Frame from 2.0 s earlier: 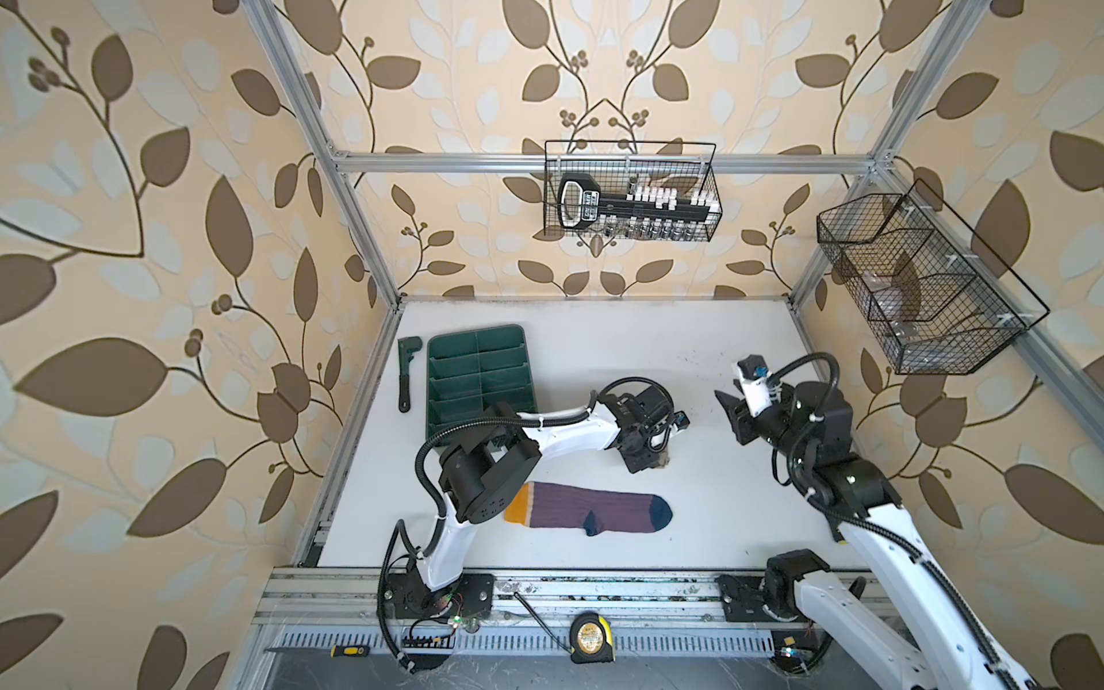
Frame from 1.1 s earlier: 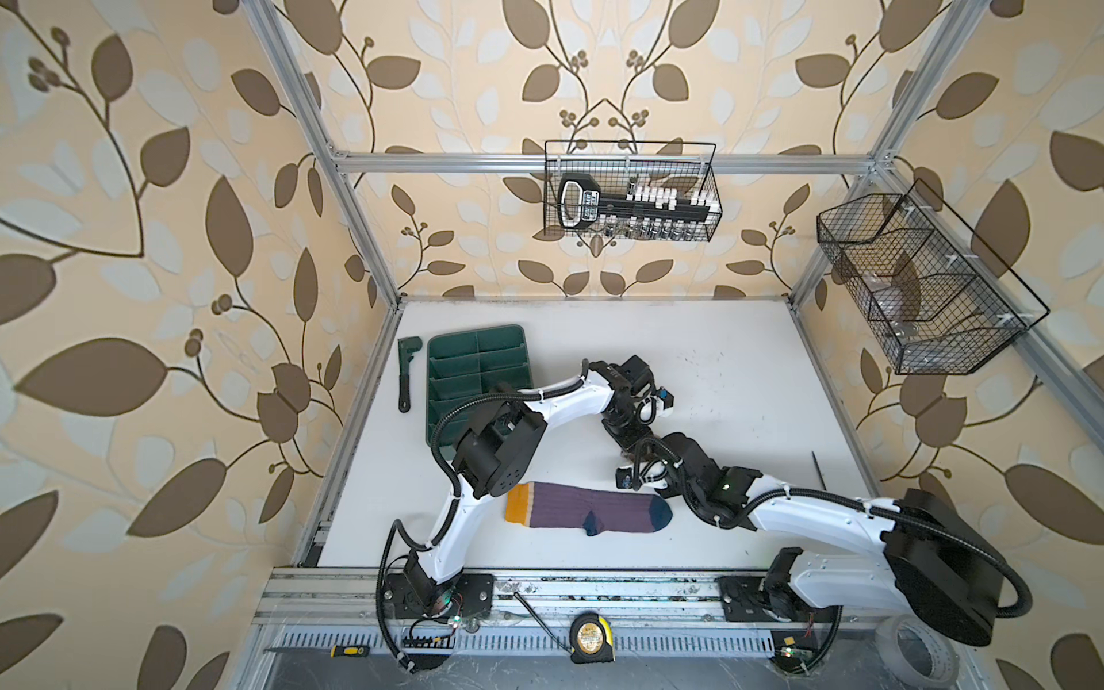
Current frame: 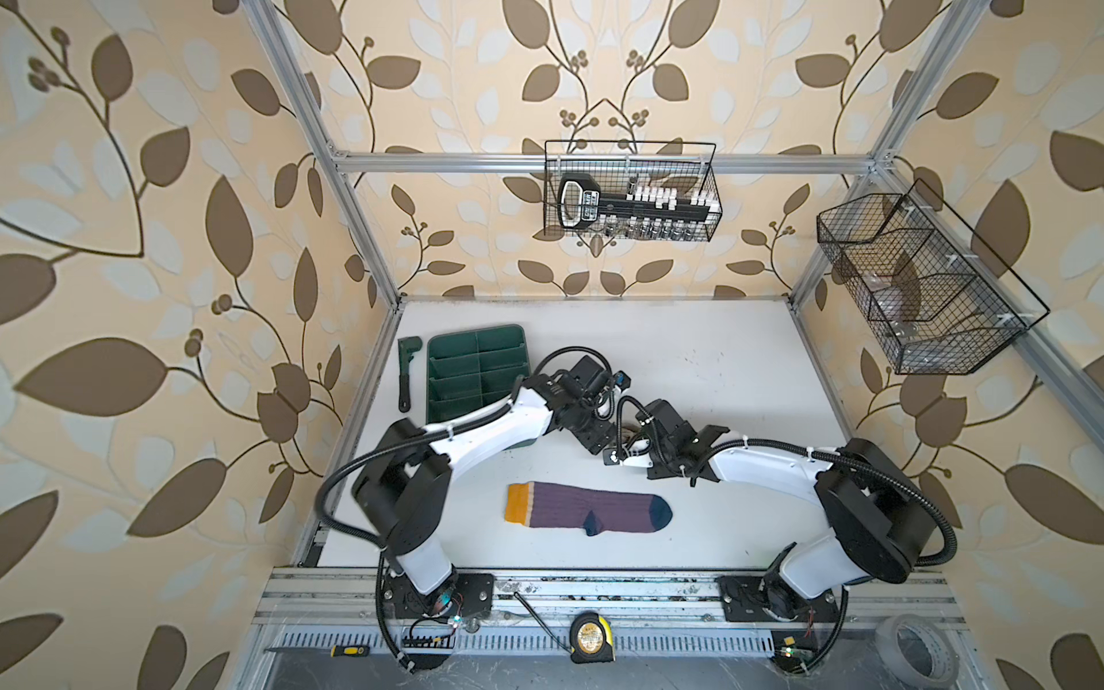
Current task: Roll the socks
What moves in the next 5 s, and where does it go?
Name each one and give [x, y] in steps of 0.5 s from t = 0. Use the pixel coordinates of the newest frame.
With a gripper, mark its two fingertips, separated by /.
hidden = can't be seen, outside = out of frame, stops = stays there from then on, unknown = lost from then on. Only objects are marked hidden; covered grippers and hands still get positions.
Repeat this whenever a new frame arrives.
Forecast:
robot's left gripper: [588, 414]/[611, 440] [543, 382]/[570, 432] [606, 465]/[591, 504] [613, 452]/[607, 471] [607, 451]/[607, 458] [605, 452]/[606, 458] [605, 453]/[607, 458] [605, 453]/[607, 458] [603, 453]/[606, 458] [594, 435]/[608, 463] [576, 395]/[603, 430]
robot's right gripper: [643, 452]/[642, 449] [633, 461]/[632, 458] [628, 474]/[627, 472] [626, 477]/[626, 475] [644, 430]/[647, 420] [684, 396]/[695, 381] [641, 471]/[640, 447] [625, 458]/[623, 431] [619, 446]/[618, 443] [625, 465]/[624, 461] [642, 457]/[642, 453]

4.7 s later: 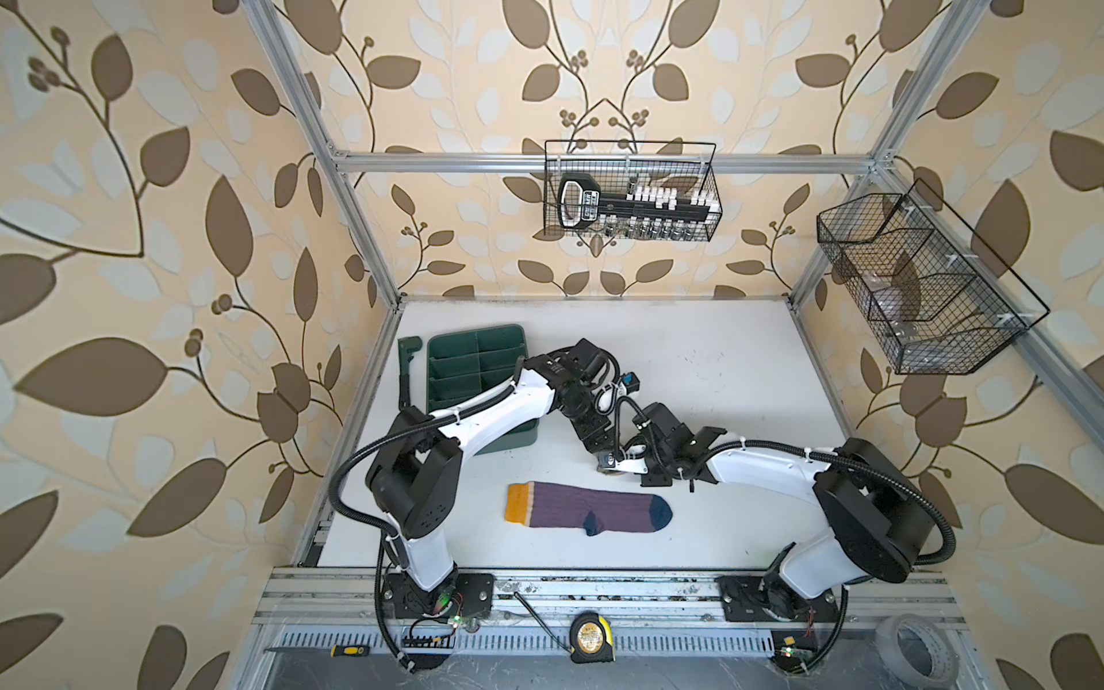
brown argyle sock: [618, 448] [618, 430] [604, 409] [535, 374] [493, 360] [507, 372] [562, 370] [609, 377] [623, 394] stops
green compartment tray: [481, 388] [481, 388] [481, 388] [481, 388] [481, 388] [498, 389] [554, 387] [598, 392] [609, 401] stops
robot's left gripper: [598, 414]/[616, 447] [520, 375]/[563, 402] [429, 410]/[483, 406] [358, 429]/[417, 401] [347, 434]/[406, 404] [349, 432]/[408, 402] [358, 432]/[417, 405] [372, 432]/[429, 408] [384, 432]/[440, 411] [397, 432]/[452, 414] [408, 431]/[463, 415]
robot's right gripper: [634, 464]/[634, 460] [641, 453]/[642, 449] [622, 409]/[623, 406] [541, 356]/[542, 352] [521, 361]/[521, 358] [528, 374]/[527, 371] [586, 374]/[585, 371] [639, 384]/[638, 381] [646, 403]/[645, 400] [639, 413]/[638, 410] [637, 409]/[635, 397]

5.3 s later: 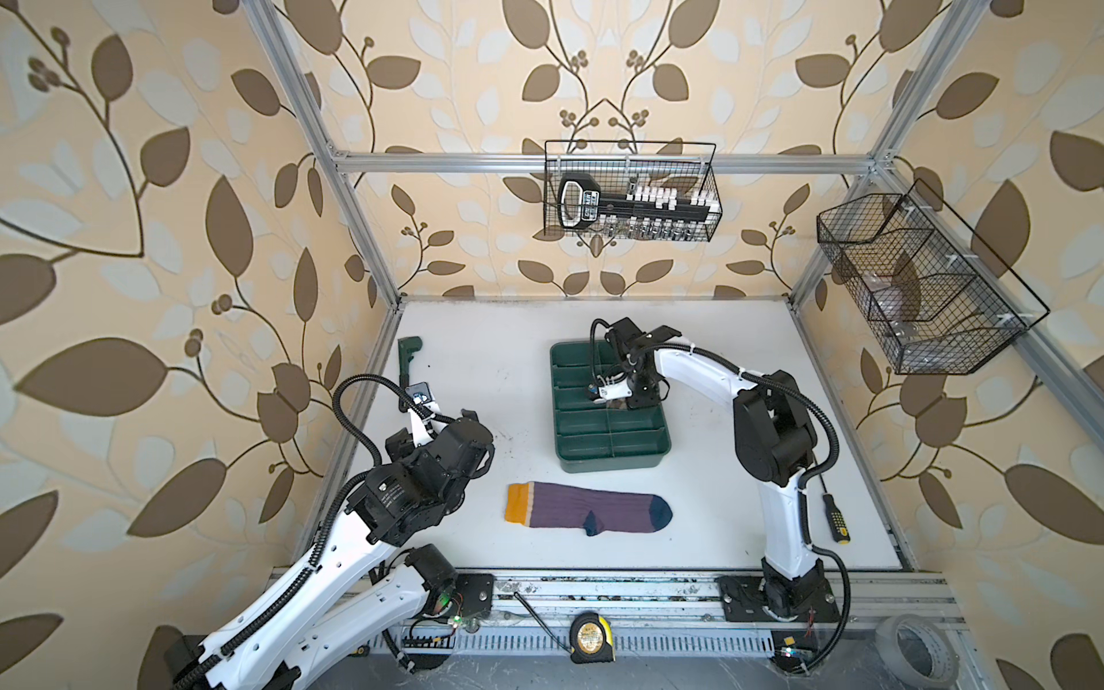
green compartment tray: [609, 404] [611, 405] [611, 405] [611, 405] [611, 405] [611, 405] [611, 405] [611, 405] [611, 405] [622, 405] [679, 406]
robot's left gripper: [409, 430]/[463, 413] [412, 428]/[466, 412] [416, 427]/[469, 411] [423, 429]/[476, 417] [443, 398]/[496, 386] [454, 423]/[500, 404] [458, 475]/[504, 453] [462, 462]/[508, 442] [459, 459]/[505, 438] [463, 457]/[510, 440] [471, 457]/[519, 443]
robot's right gripper: [638, 408]/[634, 389] [637, 408]/[629, 378] [620, 394]/[614, 364] [615, 403]/[614, 374] [645, 319]/[681, 285] [680, 352]/[713, 353] [652, 431]/[694, 422] [613, 420]/[646, 414] [603, 425]/[623, 423] [609, 424]/[610, 424] [688, 426]/[689, 426]

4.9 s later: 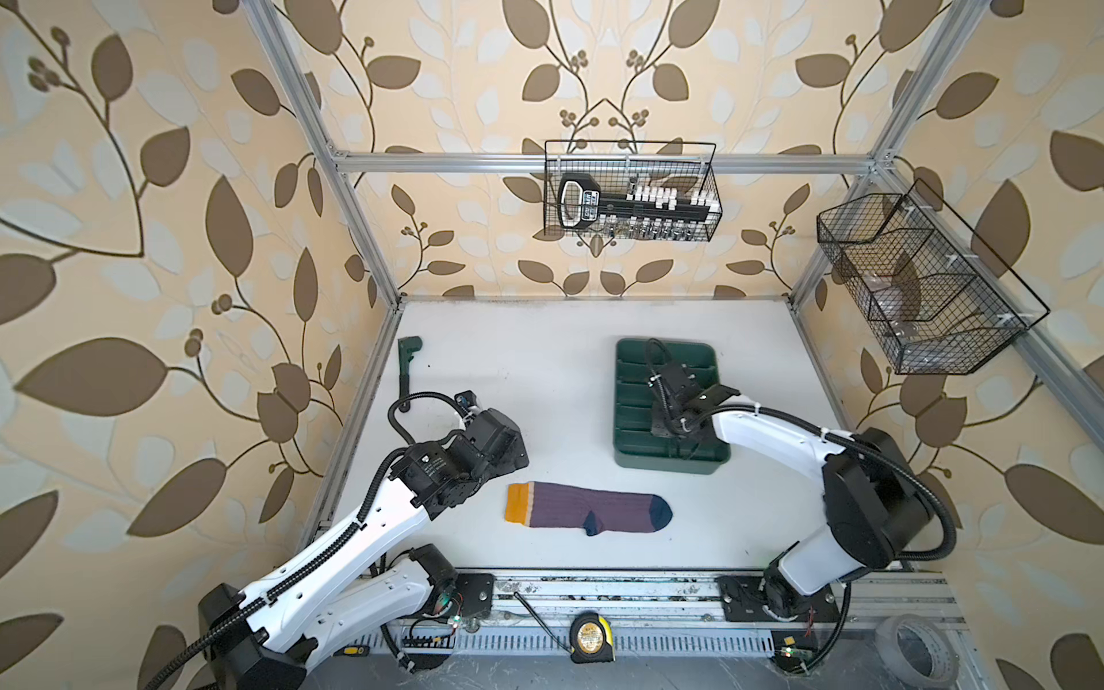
green compartment tray: [669, 404] [716, 416] [733, 436] stops
purple sock with orange cuff: [588, 509] [588, 509] [588, 509] [588, 509] [588, 509] [585, 507] [562, 492] [555, 471] [555, 450] stops
robot's left gripper: [470, 457]/[518, 442] [477, 456]/[525, 443] [477, 473]/[524, 455] [469, 477]/[516, 454] [490, 452]/[538, 433] [485, 442]/[536, 430] [477, 449]/[528, 436] [476, 448]/[526, 436] [477, 431]/[527, 422] [441, 432]/[490, 424] [439, 429]/[489, 421]
robot's right gripper: [668, 424]/[668, 424] [715, 436]/[715, 436] [723, 449]/[735, 451] [655, 457]/[679, 452] [626, 509]/[654, 499] [619, 510]/[652, 509] [595, 479]/[629, 478] [566, 417]/[595, 409] [558, 414]/[584, 385] [555, 531]/[563, 495] [513, 522]/[517, 497]

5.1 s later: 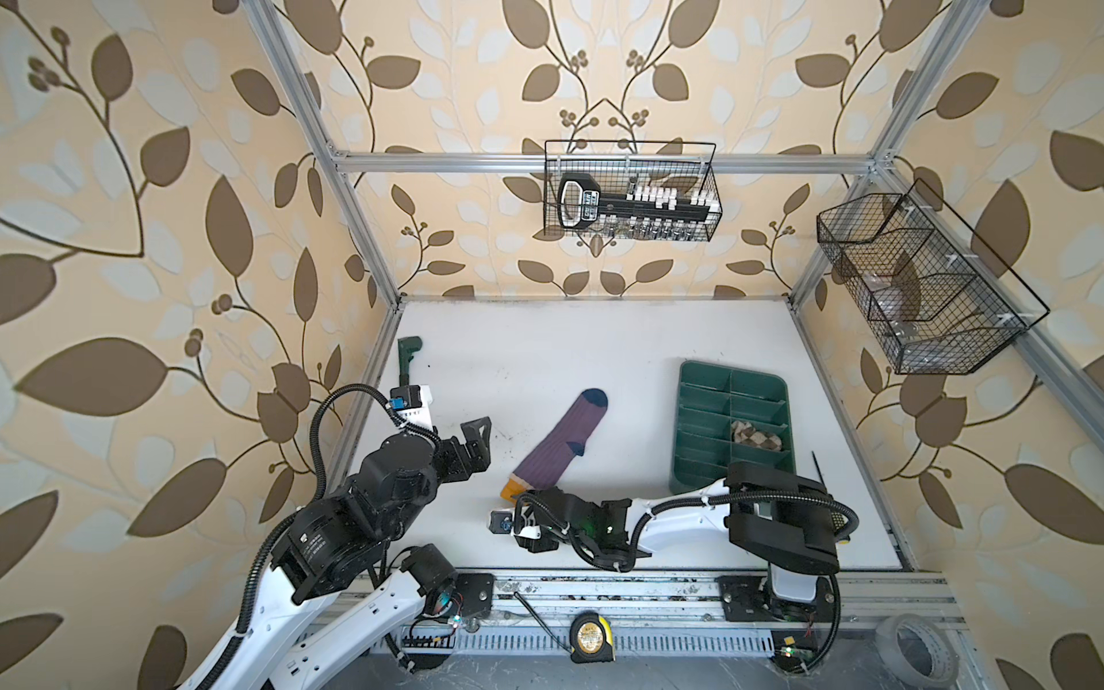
purple sock with orange cuff: [555, 450] [555, 450] [555, 450] [573, 445] [580, 451] [582, 452] stops
robot's left gripper: [439, 429]/[489, 421] [437, 429]/[489, 423] [434, 429]/[486, 423] [458, 418]/[510, 422] [521, 415]/[544, 455] [561, 495]/[553, 535] [570, 494]/[570, 527] [578, 499]/[579, 511] [578, 512]/[578, 514] [578, 509]/[578, 511] [590, 506]/[590, 507]
robot's right gripper: [511, 523]/[514, 497] [527, 523]/[526, 495] [530, 507]/[530, 499] [571, 505]/[571, 504] [598, 506]/[598, 506] [598, 504]/[598, 504] [599, 505]/[599, 505] [599, 504]/[599, 504] [607, 485]/[609, 481] [653, 440]/[662, 432] [637, 509]/[640, 492]

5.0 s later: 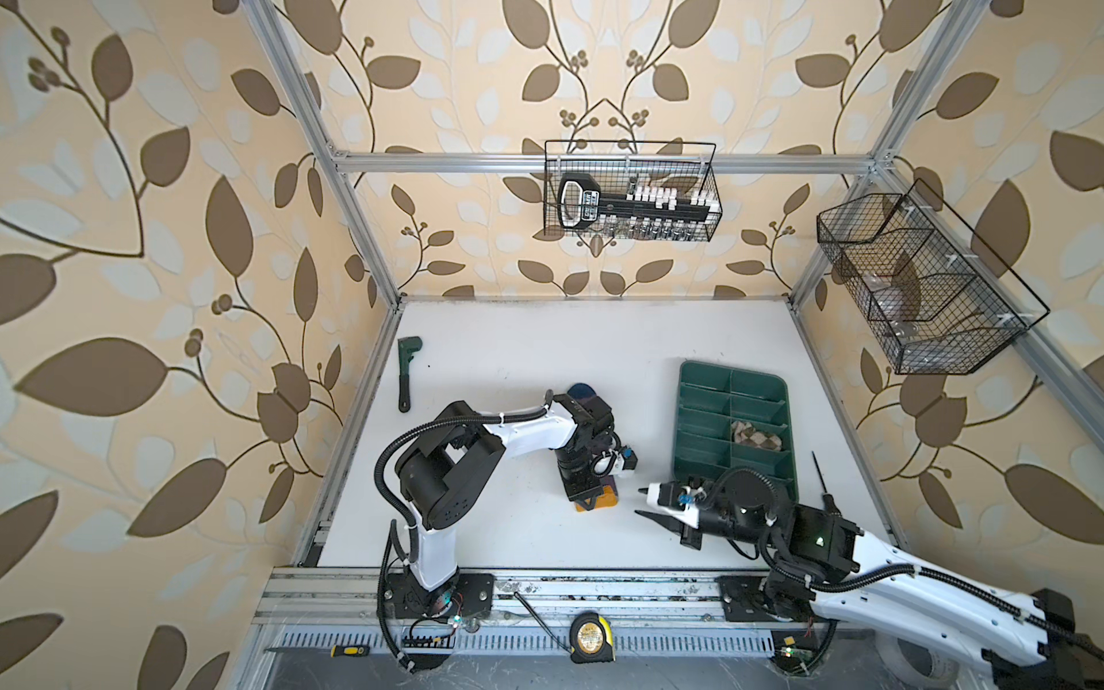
robot's left gripper: [590, 506]/[590, 507] [592, 507]/[592, 509] [592, 507]/[593, 509] [588, 486]/[592, 494] [539, 420]/[551, 443] [561, 484]/[561, 511] [591, 501]/[590, 523] [604, 498]/[604, 512] [601, 504]/[601, 507] [593, 494]/[594, 496] [597, 503]/[598, 505]
robot's right gripper: [637, 509]/[640, 492] [622, 518]/[618, 503] [610, 502]/[607, 491] [611, 504]/[611, 503] [620, 518]/[620, 517] [617, 516]/[617, 515] [617, 515]/[617, 514] [616, 510]/[616, 510] [630, 469]/[631, 459] [711, 392]/[728, 384] [638, 515]/[637, 492]

